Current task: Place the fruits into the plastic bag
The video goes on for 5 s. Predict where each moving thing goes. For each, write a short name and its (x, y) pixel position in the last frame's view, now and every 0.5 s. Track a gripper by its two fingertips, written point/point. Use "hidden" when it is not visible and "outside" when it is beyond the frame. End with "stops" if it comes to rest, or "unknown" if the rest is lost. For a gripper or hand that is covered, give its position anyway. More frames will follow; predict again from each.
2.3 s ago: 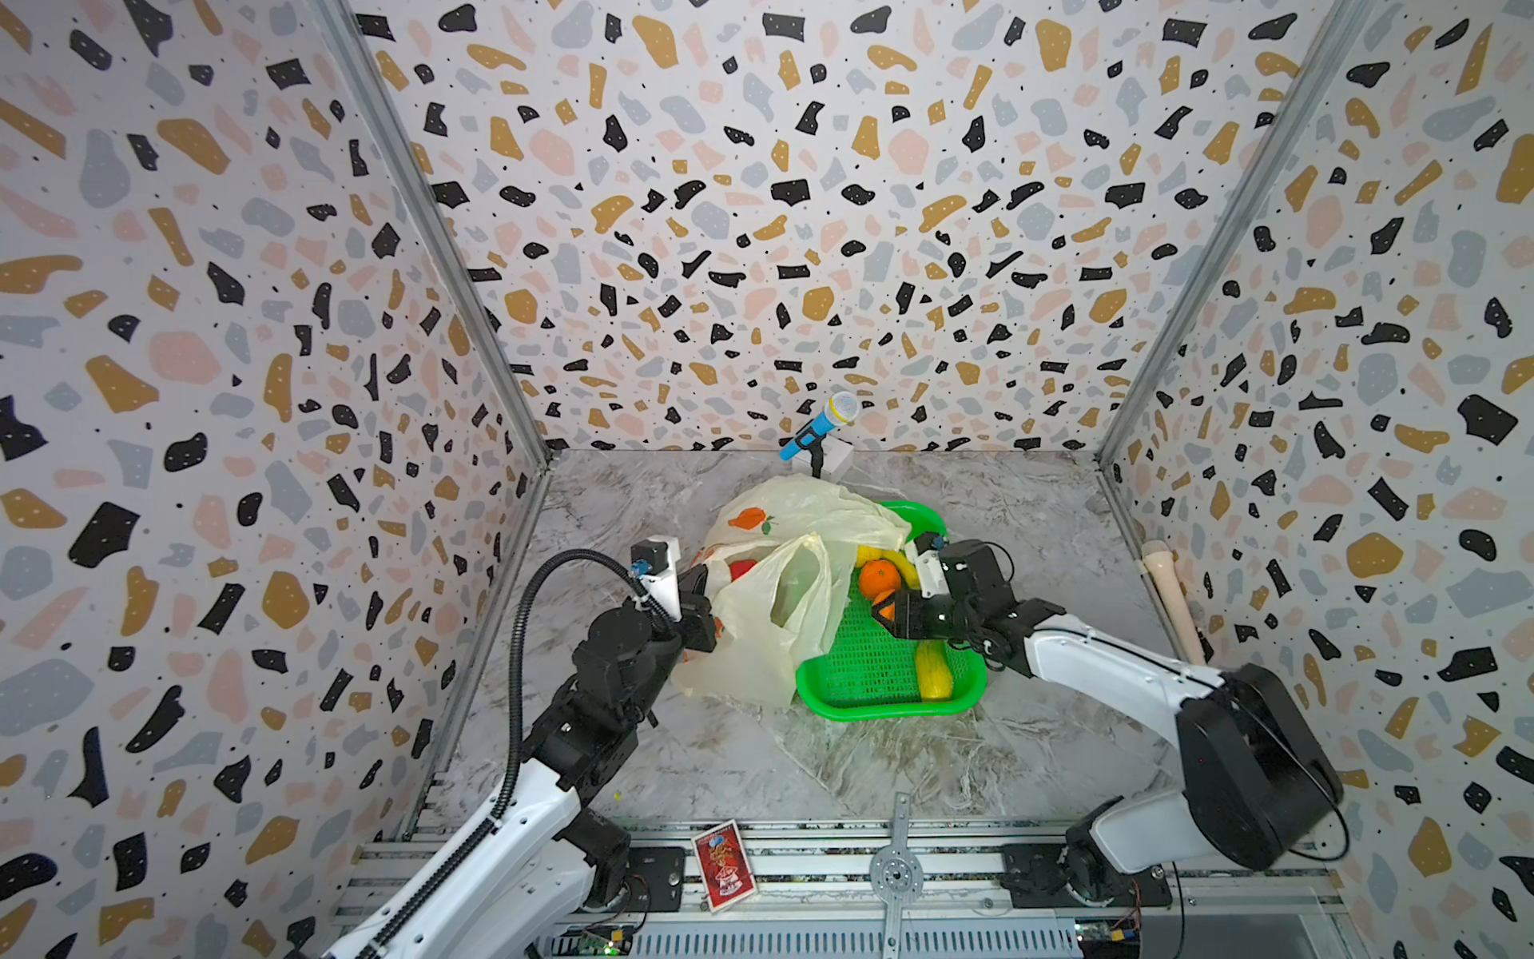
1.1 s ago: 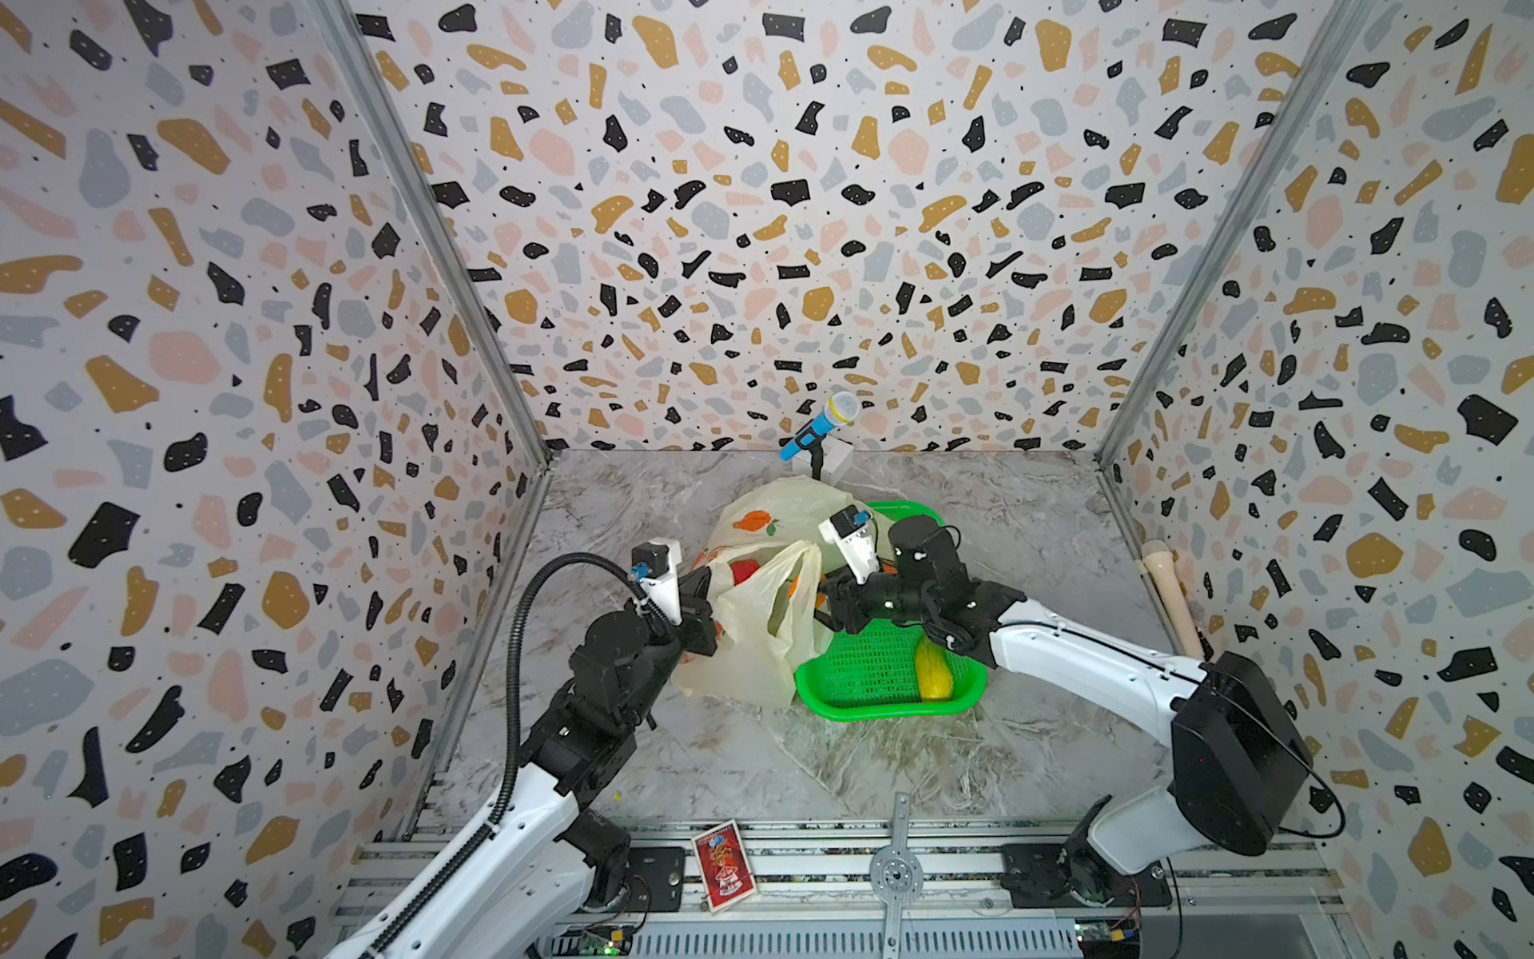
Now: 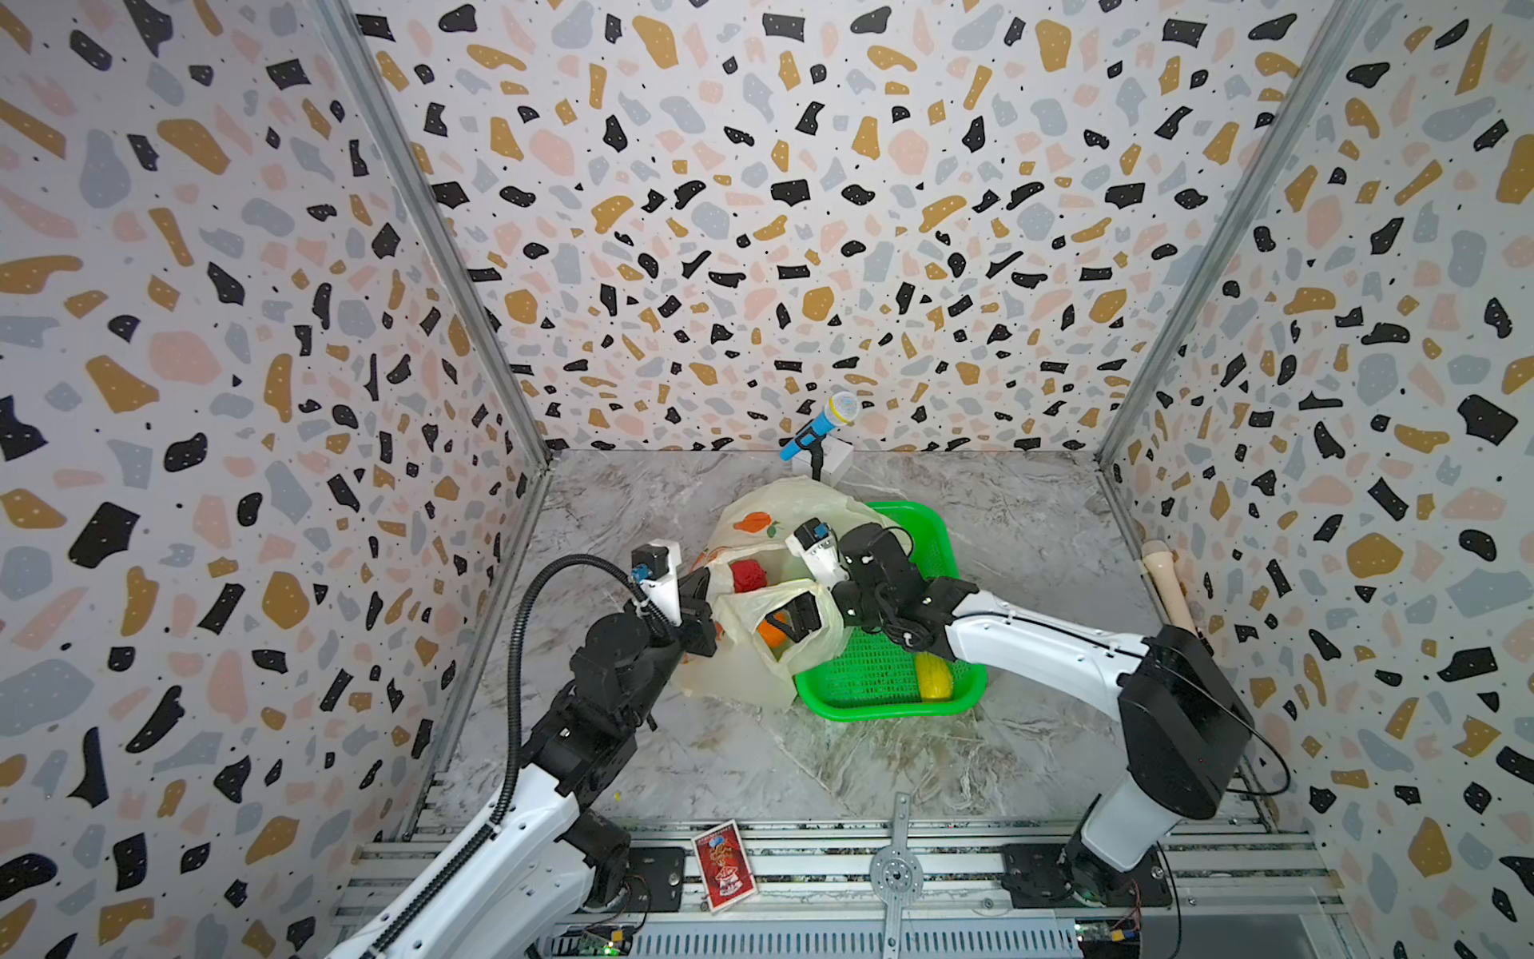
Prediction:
yellow-green mango: (932, 669) (932, 669) (934, 669) (937, 669) (917, 671) (906, 644) (882, 586) (828, 565) (800, 586) (782, 598) (781, 595)
robot's right gripper: (766, 616)/(800, 594) (904, 553)/(945, 552) (903, 621)/(950, 625) (900, 647)/(946, 645) (892, 655)/(920, 653) (884, 613)/(909, 611) (868, 559)/(890, 555) (797, 560)/(815, 551) (750, 599)/(766, 589) (750, 565)/(769, 558) (766, 589)/(800, 576)

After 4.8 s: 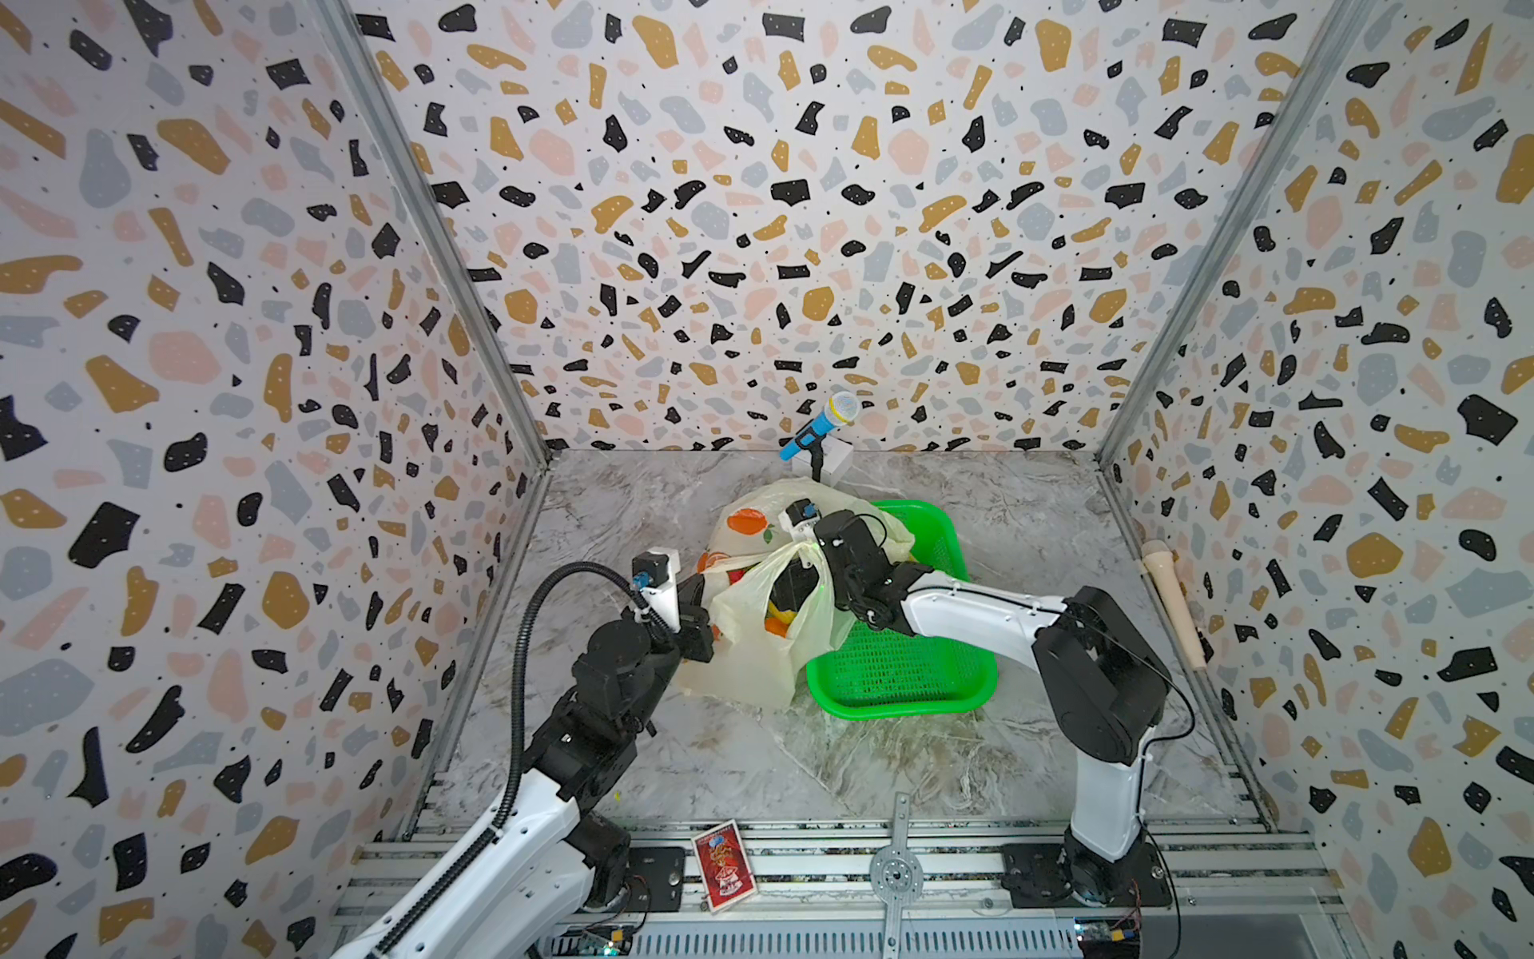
large orange: hidden hidden (889, 585) (889, 585) (890, 586) (895, 592) (906, 601) (924, 553) (853, 573) (771, 619) (776, 603)
robot's right gripper: (757, 581)/(789, 569) (778, 620)/(811, 599) (886, 513)/(930, 508) (906, 529)/(940, 536) (877, 562)/(912, 567) (867, 580)/(906, 579) (877, 597)/(910, 596) (918, 533)/(954, 537) (820, 527)/(850, 520) (758, 603)/(779, 585) (748, 576)/(777, 563)

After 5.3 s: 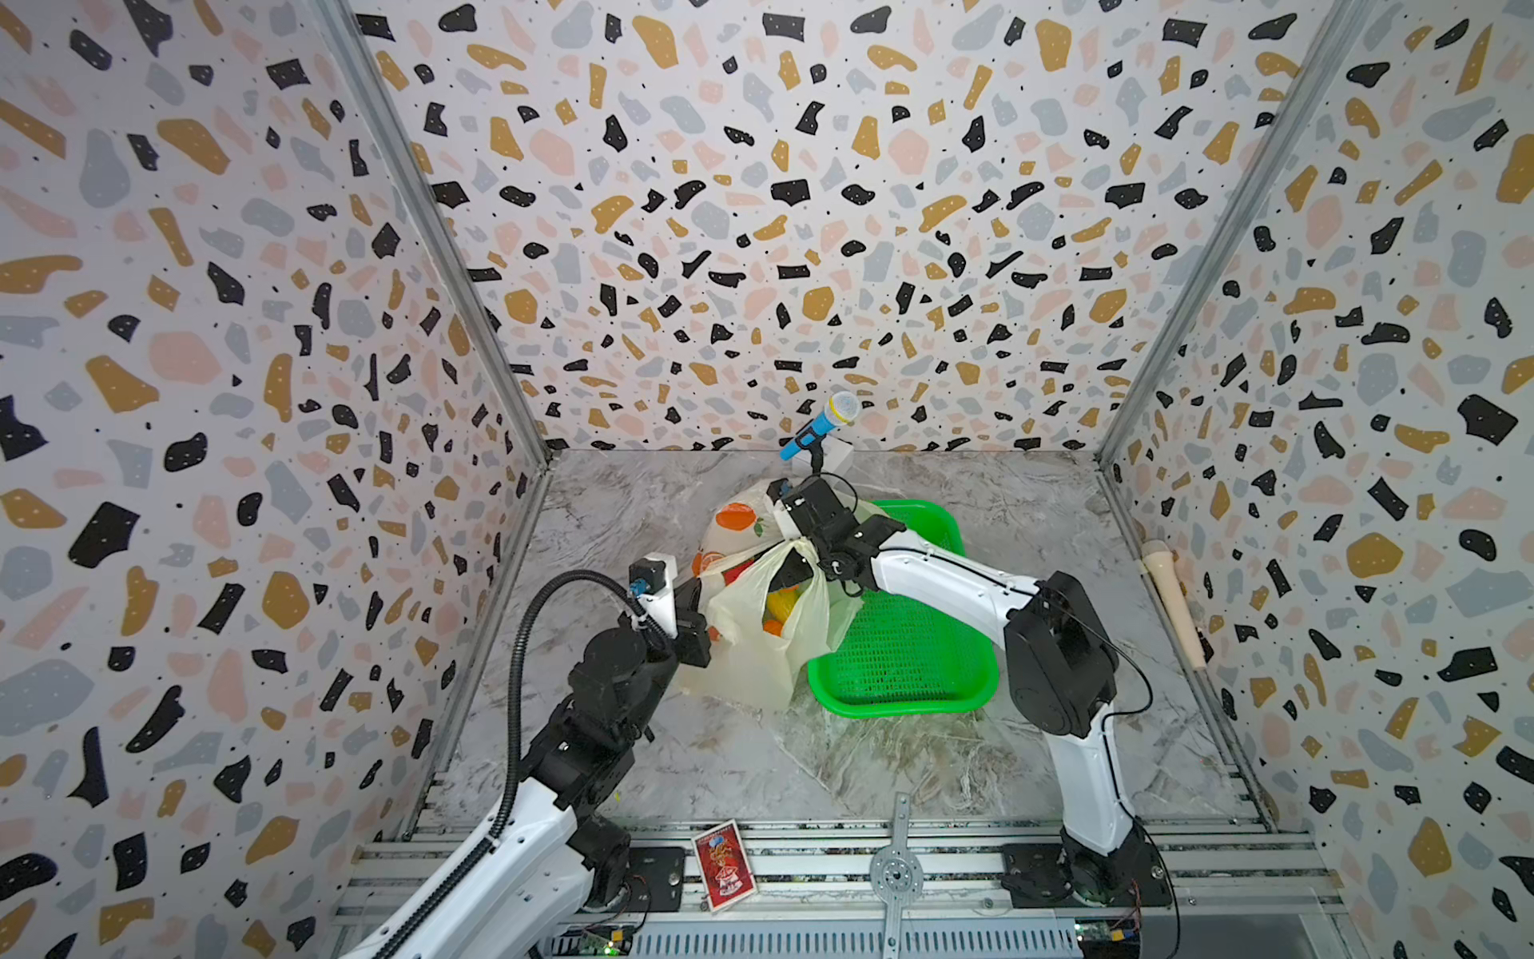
yellow lemon: hidden (892, 583) (896, 579) (896, 578) (896, 578) (896, 578) (896, 578) (896, 578) (896, 578) (928, 519) (912, 513)
robot's right gripper: (756, 566)/(799, 550) (786, 554)/(832, 536) (864, 537)/(902, 528) (859, 554)/(890, 550) (824, 604)/(848, 588) (927, 505)/(947, 500) (928, 500)/(960, 515) (880, 554)/(917, 558) (878, 566)/(904, 566) (927, 507)/(955, 510) (889, 497)/(915, 486)

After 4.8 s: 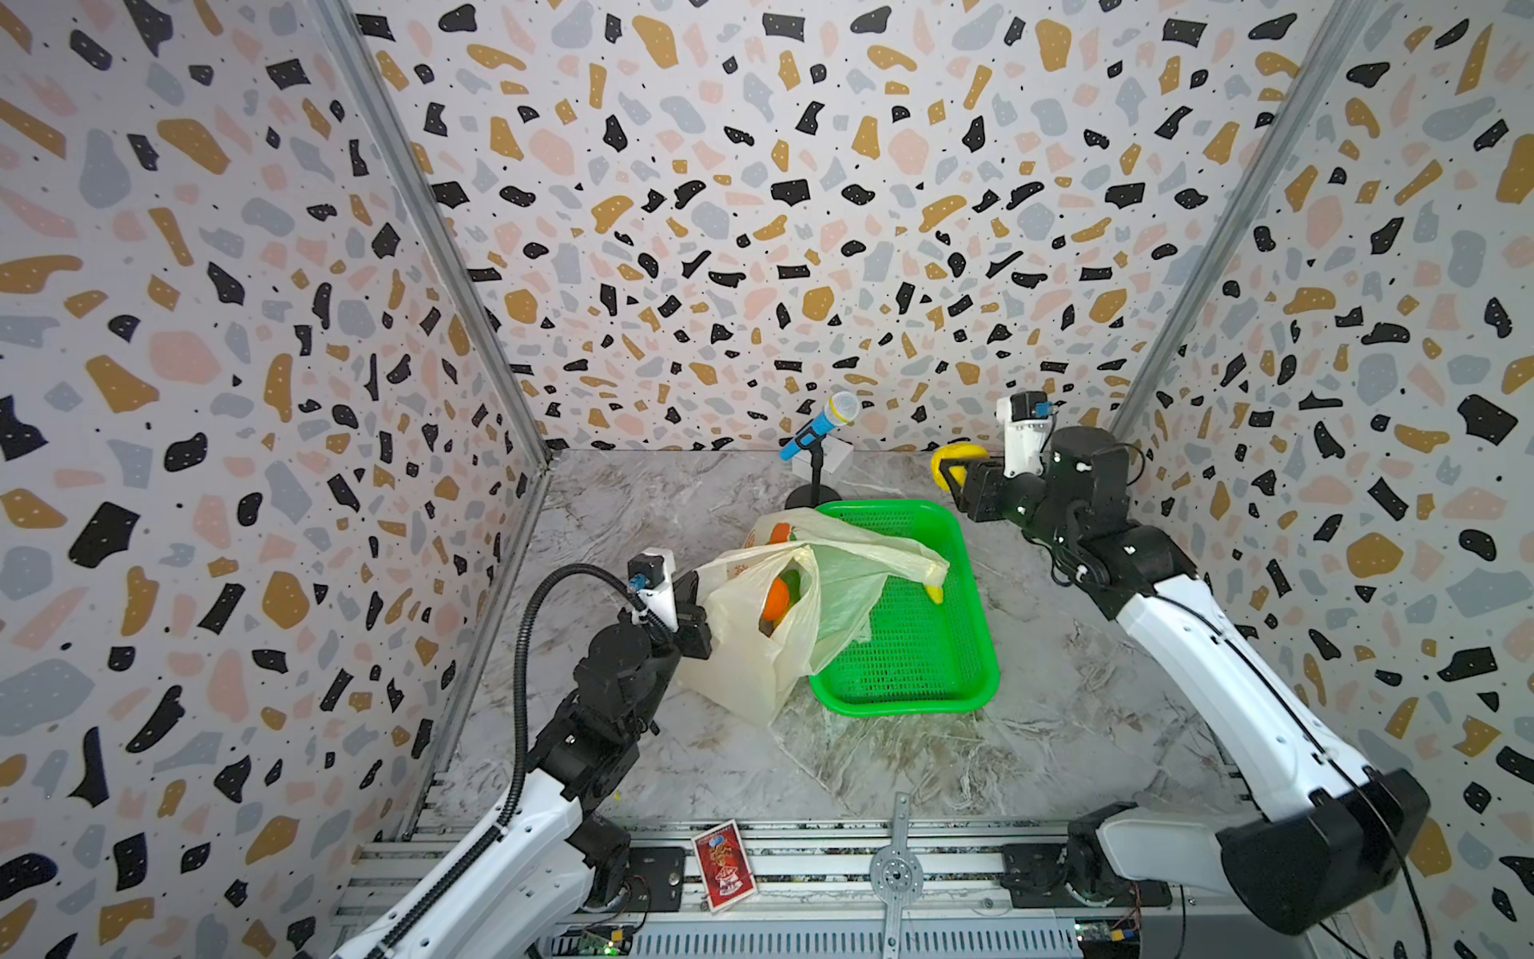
yellow lemon: (956, 468) (860, 565) (835, 585) (796, 600) (773, 612) (779, 672) stops
robot's left gripper: (695, 573)/(695, 573) (695, 573)/(695, 573) (695, 573)/(695, 573) (693, 573)/(693, 573) (651, 573)/(651, 573) (643, 578)/(643, 578) (665, 577)/(665, 577) stops
robot's right gripper: (941, 465)/(971, 463) (829, 587)/(851, 572) (827, 590)/(852, 577) (771, 613)/(794, 596) (742, 607)/(777, 586) (804, 540)/(842, 524) (817, 577)/(821, 562) (887, 502)/(881, 491) (838, 552)/(837, 548) (828, 609)/(825, 600) (869, 572)/(856, 556)

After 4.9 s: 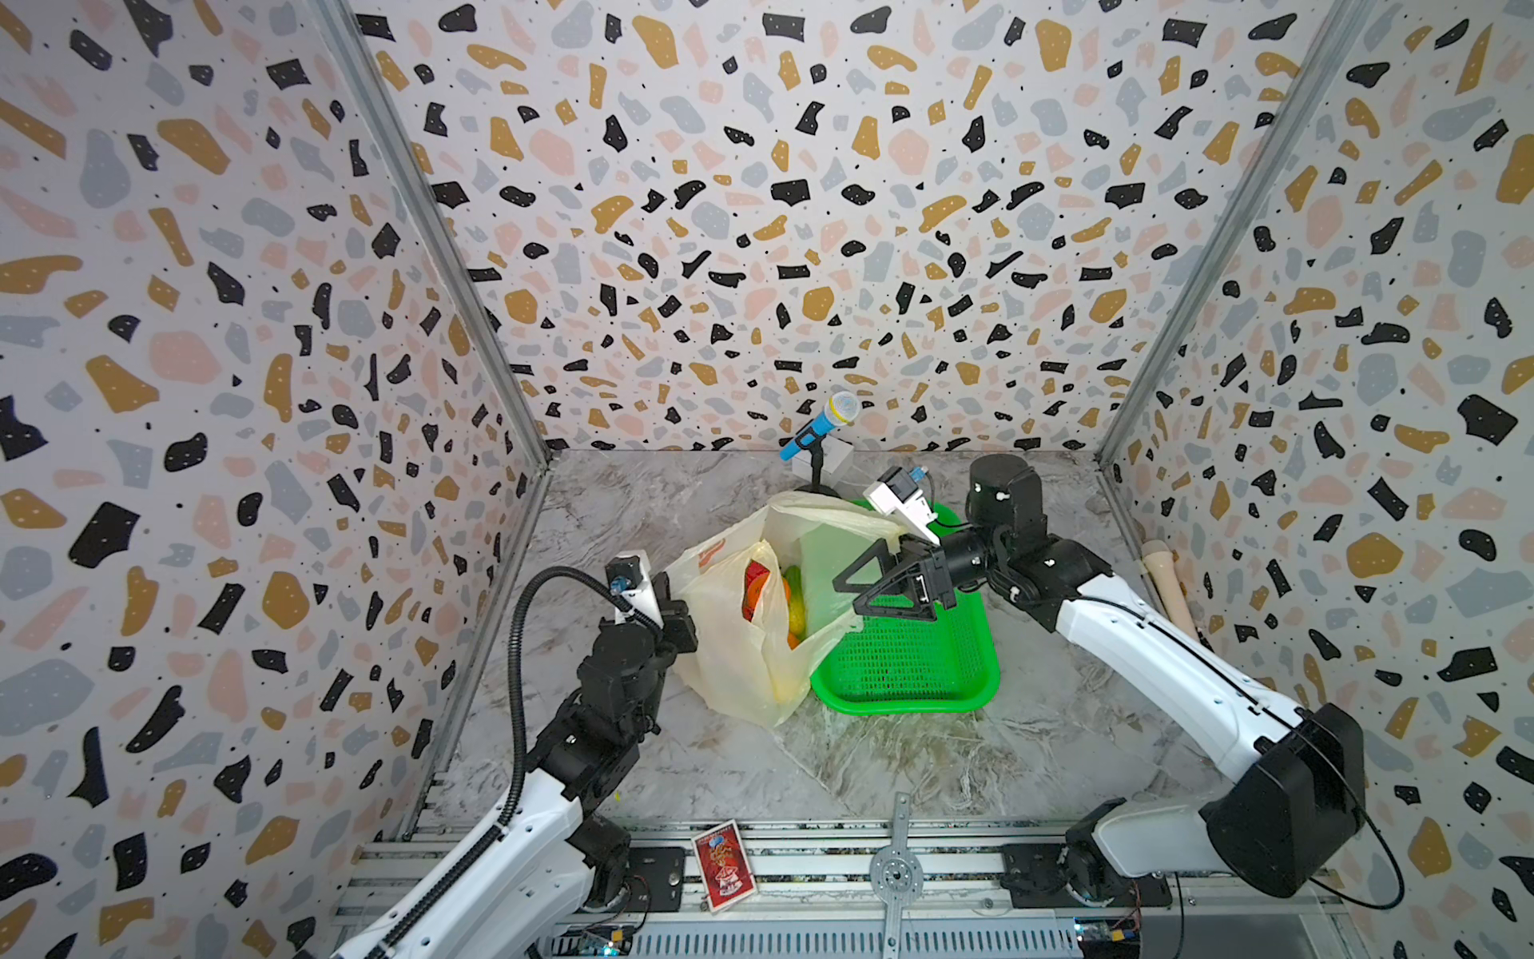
yellow banana: (918, 568) (918, 568) (918, 568) (911, 572) (929, 547) (871, 516) (799, 550) (788, 562) (775, 579) (763, 593) (762, 595)
robot's right gripper: (855, 603)/(836, 585) (955, 480)/(980, 494) (894, 540)/(927, 541) (895, 578)/(927, 571) (913, 582)/(923, 582) (905, 491)/(915, 487) (788, 583)/(797, 577) (797, 555)/(807, 551) (762, 586)/(791, 573) (762, 557)/(793, 534) (925, 446)/(952, 449)

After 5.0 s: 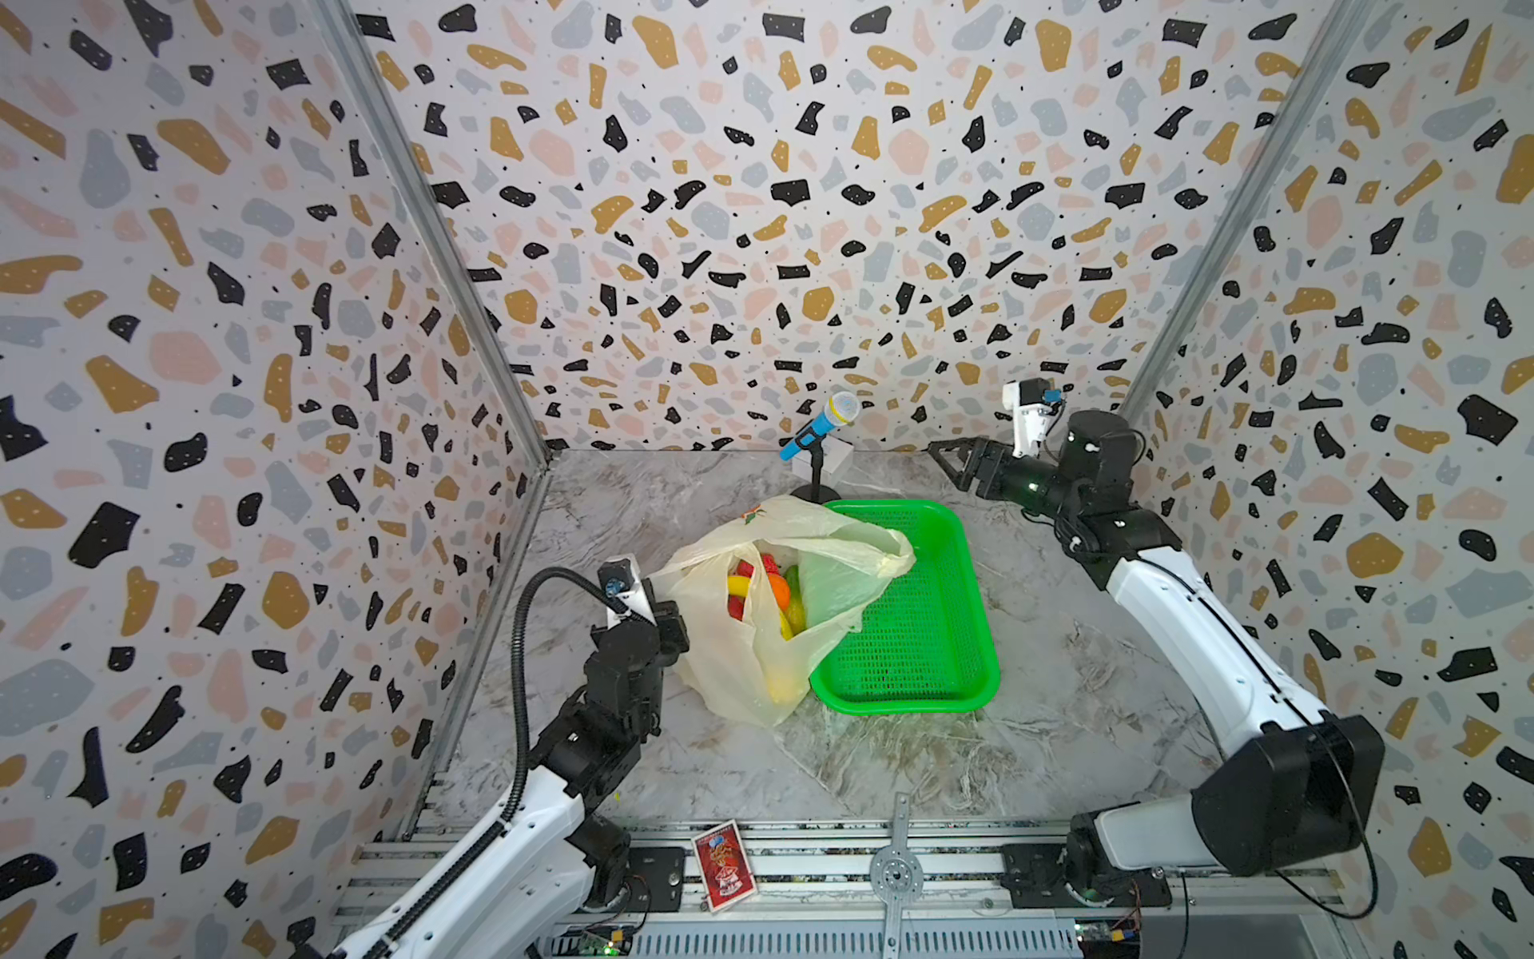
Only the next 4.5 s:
round green fruit: hidden hidden hidden hidden (911, 477) (803, 581) (792, 560) stops
robot's right gripper: (927, 448)/(955, 453) (863, 545)/(899, 560) (834, 541)/(867, 555) (839, 541)/(859, 548) (912, 465)/(938, 467) (765, 589)/(787, 571) (781, 558)/(807, 547) (757, 564)/(800, 547) (805, 531)/(848, 512) (858, 566)/(895, 573)

